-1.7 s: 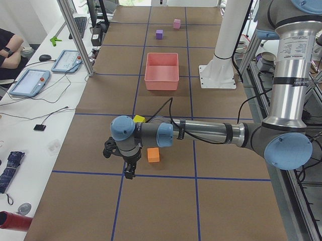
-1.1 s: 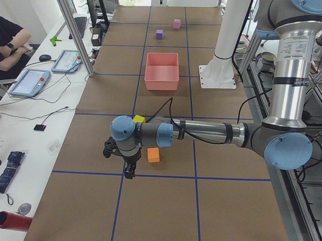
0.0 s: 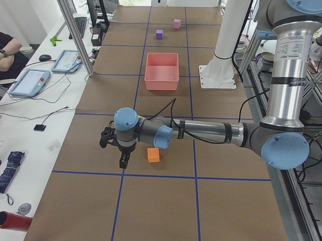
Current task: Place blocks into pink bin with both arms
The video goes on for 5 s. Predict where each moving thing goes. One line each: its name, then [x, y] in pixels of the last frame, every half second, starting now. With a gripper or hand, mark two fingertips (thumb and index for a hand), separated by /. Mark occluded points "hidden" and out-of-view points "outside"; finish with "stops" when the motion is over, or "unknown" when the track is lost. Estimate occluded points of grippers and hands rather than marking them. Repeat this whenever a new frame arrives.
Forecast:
orange block: [153, 155] [153, 155] [153, 155] [154, 155] [154, 155] [154, 155] [151, 134] [147, 111] [143, 91] [142, 85] [142, 78]
robot's left gripper: [126, 165]/[130, 148] [136, 160]/[137, 144] [144, 160]/[145, 146] [147, 160]/[148, 146] [151, 160]/[152, 146] [155, 160]/[156, 149] [155, 149]/[156, 141] [150, 121]/[150, 113] [145, 94]/[144, 86] [144, 79]/[142, 72] [144, 79]/[142, 71]
robot's right gripper: [160, 2]/outside [160, 3]/outside [160, 3]/outside [160, 3]/outside [160, 3]/outside [160, 4]/outside [160, 4]/[160, 1] [158, 11]/[159, 8] [158, 22]/[158, 19] [161, 30]/[161, 25] [162, 32]/[161, 28]

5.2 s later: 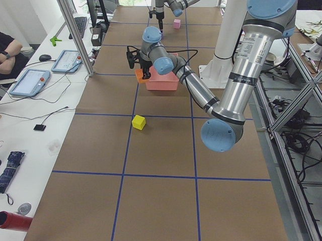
orange block: [141, 76] [143, 73] [145, 70] [151, 65] [159, 58] [161, 62] [164, 65] [166, 68] [166, 68] hidden hidden
purple block: [159, 34] hidden hidden hidden [155, 25] [151, 21] [146, 17] [143, 15] hidden [154, 46] [157, 51]
human hand on the right: outside outside outside [7, 44]/[4, 47] [7, 45]/[3, 47] [6, 45]/[3, 47] [6, 45]/[3, 47] [6, 45]/[3, 47] [7, 44]/[3, 47] [10, 41]/[8, 44] [19, 37]/[20, 39]
robot's left gripper: [144, 79]/[142, 71] [144, 79]/[142, 71] [147, 75]/[145, 67] [155, 64]/[151, 57] [162, 60]/[158, 54] [164, 62]/[160, 56] [169, 61]/[164, 52] [155, 65]/[155, 55] [136, 77]/[140, 68] [129, 96]/[135, 86] [129, 112]/[135, 102]
robot's right gripper: [162, 33]/[161, 29] [162, 35]/[161, 31] [161, 36]/[160, 32] [159, 34]/[159, 31] [156, 26]/[155, 24] [151, 21]/[152, 20] [145, 16]/[146, 16] [145, 19]/[147, 19] [149, 32]/[151, 32] [154, 47]/[156, 46] [158, 55]/[159, 54]

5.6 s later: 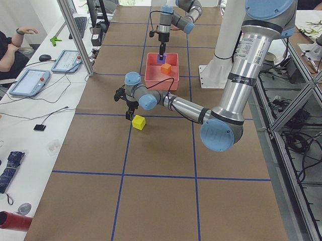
yellow block: [138, 122] [138, 122] [138, 122] [138, 122] [139, 121] [139, 120] [140, 118] [141, 107] [143, 87] [145, 68] [151, 62]
purple block: [161, 59] [161, 68] [162, 74] stops
human hand on the right: [33, 34]/[38, 33] [36, 43]/[40, 42] [38, 49]/[41, 48] stops
robot's left gripper: [130, 120]/[136, 110] [129, 126]/[135, 115] [130, 125]/[135, 114] [130, 124]/[135, 113] [135, 125]/[139, 115] [138, 126]/[142, 116] [140, 124]/[142, 116] [140, 113]/[141, 107] [139, 95]/[140, 88] [144, 72]/[143, 66] [153, 65]/[152, 59]
robot's right gripper: [161, 61]/[162, 59] [161, 62]/[162, 60] [160, 61]/[163, 58] [161, 60]/[163, 58] [158, 57]/[160, 55] [149, 42]/[152, 39] [150, 29]/[152, 24] [158, 21]/[156, 15] [166, 16]/[164, 11] [171, 16]/[171, 11] [174, 18]/[174, 14]

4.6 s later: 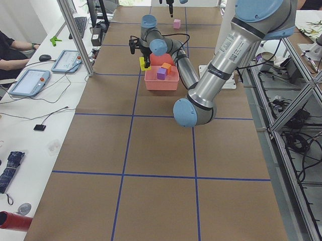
yellow block: [145, 63] [153, 62] [159, 61] [161, 61] [163, 61] [164, 62] [166, 63] [167, 64] [169, 67] [170, 72] [171, 75]
pink block: [177, 24] [177, 24] [177, 24] hidden hidden hidden hidden hidden hidden hidden [156, 17]
robot's left gripper: [146, 69]/[145, 62] [155, 65]/[153, 59] [160, 66]/[159, 60] [162, 66]/[160, 60] [164, 65]/[163, 59] [166, 66]/[164, 60] [168, 67]/[166, 61] [169, 68]/[167, 60] [169, 68]/[168, 58] [167, 65]/[165, 55] [154, 74]/[155, 65]
robot's right gripper: [172, 17]/[172, 12] [174, 18]/[175, 14] [174, 18]/[175, 15] [174, 19]/[175, 16] [175, 21]/[176, 17] [176, 22]/[177, 18] [177, 23]/[178, 19] [177, 23]/[178, 20] [177, 24]/[178, 21] [172, 20]/[173, 18] [158, 15]/[158, 14]

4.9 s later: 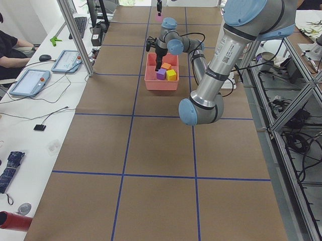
pink block: [159, 17] [145, 18] [146, 30] [149, 43] [154, 55] [159, 68] [159, 77] [157, 81] stops
robot's left gripper: [158, 70]/[158, 61] [141, 91]/[146, 83] [128, 113]/[134, 103] [118, 125]/[126, 115] [117, 129]/[126, 118] [118, 131]/[127, 121] [121, 137]/[129, 126] [121, 144]/[130, 132] [124, 156]/[133, 141] [133, 172]/[141, 155] [135, 176]/[143, 159]
robot's right gripper: [161, 16]/[162, 14] [146, 16]/[147, 15] [145, 28]/[146, 26] [155, 52]/[156, 50] [161, 69]/[161, 66] [162, 71]/[163, 68] [161, 62]/[163, 57] [155, 39]/[156, 33] [154, 20]/[153, 15] [155, 10]/[153, 6] [157, 11]/[155, 7]

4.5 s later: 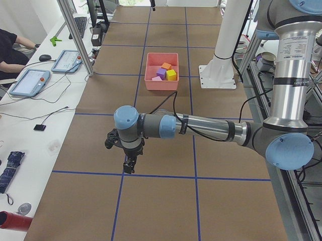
robot's left gripper: [133, 171]/[141, 155] [135, 176]/[143, 159] [138, 178]/[145, 160] [139, 175]/[145, 158] [140, 175]/[147, 157] [141, 175]/[148, 158] stops
robot's right gripper: [155, 10]/[153, 7] [157, 11]/[155, 7] [156, 8]/[154, 5] [157, 2]/outside [158, 1]/outside [158, 3]/outside [158, 3]/outside [158, 3]/outside [158, 3]/outside [160, 3]/outside [161, 3]/outside

